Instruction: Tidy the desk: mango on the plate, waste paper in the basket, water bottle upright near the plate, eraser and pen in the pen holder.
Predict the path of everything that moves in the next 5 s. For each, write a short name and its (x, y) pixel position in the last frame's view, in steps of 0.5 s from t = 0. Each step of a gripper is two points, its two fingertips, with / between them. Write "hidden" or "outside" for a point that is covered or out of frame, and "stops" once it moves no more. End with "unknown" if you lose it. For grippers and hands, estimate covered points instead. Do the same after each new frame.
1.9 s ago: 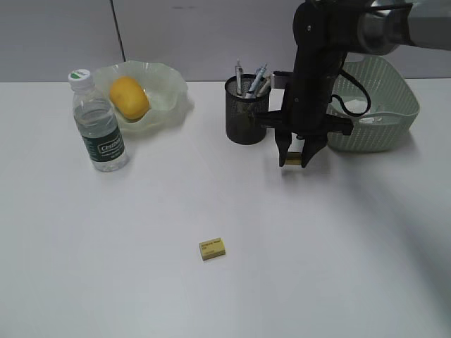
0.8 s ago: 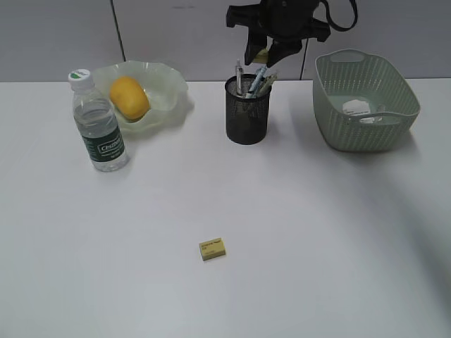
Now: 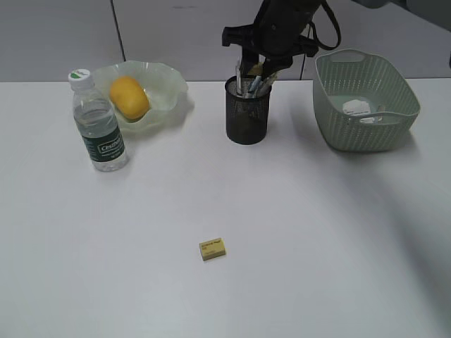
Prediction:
yellow eraser: (256, 70) hidden hidden (252, 127) stops
robot's right gripper: (243, 72)/(262, 74) (235, 59)/(265, 63) (240, 13)/(273, 17) outside outside outside outside stops

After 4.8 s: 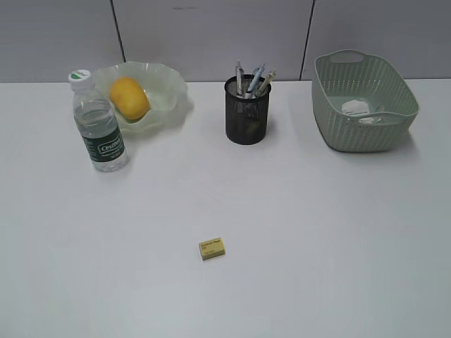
robot's left gripper: outside outside outside outside outside outside (20, 172)/(49, 191) (157, 203)/(171, 231) (200, 218)/(208, 246) (210, 231)/(217, 259) (213, 239)/(217, 259)

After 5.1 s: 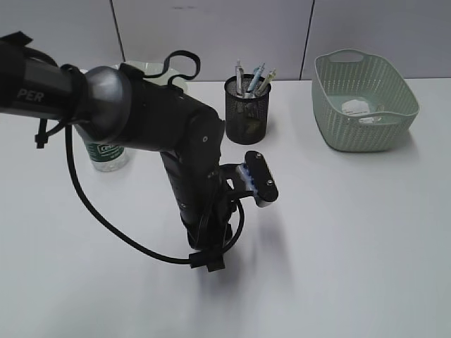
yellow eraser: hidden hidden (236, 184) (241, 58) hidden hidden hidden hidden hidden (252, 120) (252, 120)
robot's left gripper: (214, 242)/(216, 255) (214, 250)/(217, 262) (234, 187)/(243, 196) (235, 46)/(248, 49) (243, 27)/(255, 29) (248, 56)/(259, 58) (249, 71)/(259, 73) (246, 71)/(258, 74) (240, 65)/(264, 70) (241, 28)/(268, 34) (222, 55)/(250, 62)

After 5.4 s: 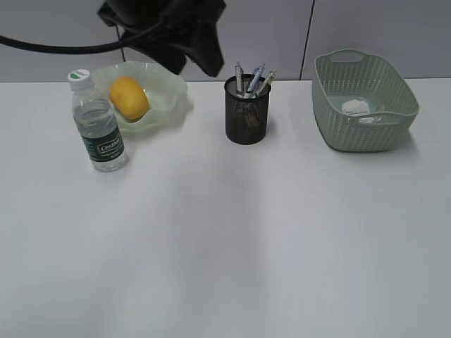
robot's left gripper: (181, 66)/(213, 67) (45, 37)/(80, 37) outside/(26, 33) outside/(7, 32) outside outside outside stops

